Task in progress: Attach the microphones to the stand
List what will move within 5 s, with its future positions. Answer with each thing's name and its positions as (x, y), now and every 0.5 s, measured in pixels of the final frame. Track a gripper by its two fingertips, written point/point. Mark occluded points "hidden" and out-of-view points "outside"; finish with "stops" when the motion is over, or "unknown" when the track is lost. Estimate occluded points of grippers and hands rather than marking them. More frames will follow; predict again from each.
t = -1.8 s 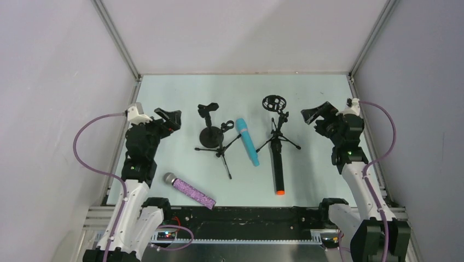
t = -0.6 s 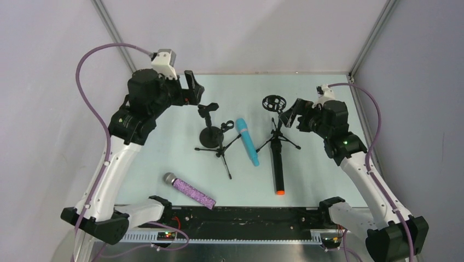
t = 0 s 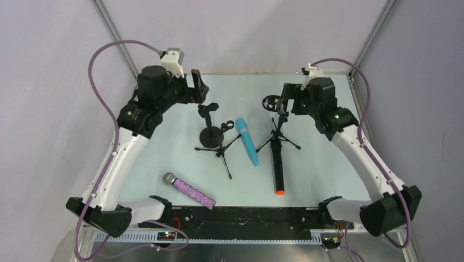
robot's left gripper: (186, 85)/(208, 88) (187, 90)/(209, 92) (185, 90)/(208, 93) (184, 89)/(207, 92) (184, 89)/(206, 92) (183, 90)/(206, 92) (180, 89)/(203, 92) (165, 88)/(190, 89) (162, 89)/(188, 90) (157, 96)/(179, 91) (148, 97)/(171, 91)
robot's right gripper: (278, 103)/(299, 103) (268, 116)/(288, 114) (276, 116)/(284, 115) (279, 114)/(287, 113) (278, 112)/(286, 110) (270, 113)/(290, 109) (273, 101)/(295, 97) (254, 109)/(273, 100) (223, 144)/(234, 127) (204, 182)/(209, 162) (201, 194)/(208, 174)

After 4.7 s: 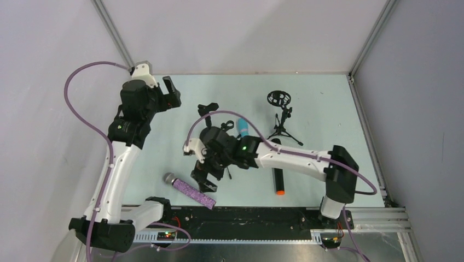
purple glitter microphone: (189, 190) (190, 190) (190, 189) (197, 188) (206, 187) (205, 187) (206, 186) (210, 183) (209, 162) (243, 125) (256, 104)
robot's left gripper: (156, 97)/(178, 92) (147, 98)/(169, 91) (147, 95)/(170, 89) (148, 95)/(170, 89) (149, 95)/(171, 88) (150, 94)/(172, 89) (150, 94)/(172, 89) (149, 94)/(171, 89) (150, 94)/(172, 89) (161, 94)/(182, 91) (166, 95)/(186, 92)
robot's right gripper: (201, 190)/(206, 170) (199, 197)/(206, 177) (192, 203)/(198, 186) (203, 193)/(206, 185) (211, 194)/(218, 177) (202, 194)/(208, 179) (206, 190)/(209, 182) (211, 189)/(214, 181) (207, 172)/(209, 163) (239, 131)/(244, 125) (250, 111)/(256, 106)

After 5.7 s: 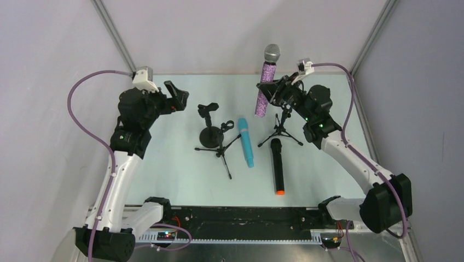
purple glitter microphone: (267, 80) (269, 70) (285, 57) (288, 55) (286, 60) (284, 66) (285, 67) (284, 69) (283, 71) (281, 78) (280, 84)
robot's right gripper: (259, 83)/(265, 81) (261, 74)/(268, 71) (276, 60)/(284, 58) (280, 56)/(288, 54) (278, 61)/(286, 59) (277, 69)/(284, 67) (278, 71)/(286, 69) (276, 72)/(284, 69) (276, 74)/(284, 71) (277, 77)/(286, 74) (272, 87)/(281, 84)

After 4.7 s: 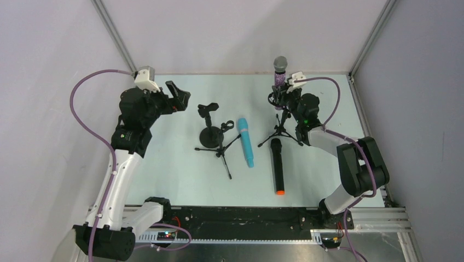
purple glitter microphone: (280, 83) (279, 85) (280, 92) (280, 97) (280, 98) (280, 98) (280, 98) (280, 98) (280, 98) (278, 97) (277, 93)
robot's left gripper: (169, 95)/(189, 93) (169, 95)/(189, 93) (169, 95)/(189, 93) (170, 96)/(190, 93) (172, 93)/(191, 90) (173, 63)/(192, 57) (181, 84)/(198, 78) stops
robot's right gripper: (274, 86)/(282, 83) (272, 88)/(280, 85) (273, 90)/(285, 87) (270, 92)/(290, 88) (277, 101)/(298, 100) (277, 110)/(296, 109) (279, 116)/(299, 116) (276, 112)/(294, 110) (280, 114)/(290, 113) (281, 114)/(289, 112) (280, 109)/(288, 108)

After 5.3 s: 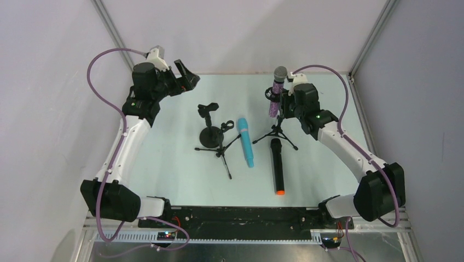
purple glitter microphone: (277, 91) (278, 83) (279, 74) (280, 68) (279, 63) (282, 54) (280, 42) (276, 30) (268, 28) (267, 36) (270, 43)
black tripod stand with ring shock mount: (277, 118) (278, 114) (280, 109) (281, 104) (281, 100) (281, 91) (279, 80) (276, 68) (270, 65) (270, 70) (270, 76)
robot's right gripper: (280, 106)/(288, 105) (283, 95)/(292, 94) (283, 87)/(292, 85) (284, 81)/(293, 79) (283, 75)/(292, 73) (285, 65)/(294, 63) (283, 52)/(292, 51) (279, 39)/(287, 38) (270, 37)/(279, 36) (270, 43)/(278, 42) (272, 50)/(280, 49)

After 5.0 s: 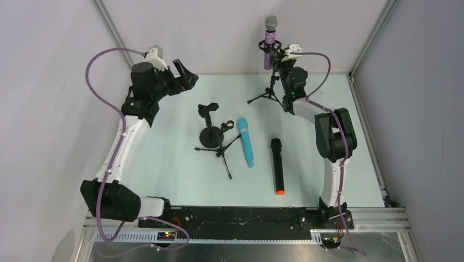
purple glitter microphone: (270, 42) (270, 51) (270, 60) (270, 65) stops
black tripod stand with ring shock mount: (270, 75) (270, 81) (270, 87) stops
robot's left gripper: (179, 82)/(197, 77) (179, 82)/(197, 77) (179, 82)/(197, 77) (179, 82)/(197, 77) (179, 82)/(197, 77) (179, 81)/(197, 76) (178, 81)/(196, 76) (176, 78)/(194, 74) (174, 79)/(192, 75) (171, 75)/(190, 71) (171, 74)/(189, 71)
robot's right gripper: (272, 50)/(280, 49) (273, 59)/(280, 58) (272, 69)/(279, 68) (270, 69)/(284, 68) (273, 62)/(290, 62) (276, 64)/(295, 65) (272, 89)/(292, 89) (260, 109)/(277, 109) (241, 121)/(253, 121) (227, 124)/(234, 129) (223, 125)/(227, 131)

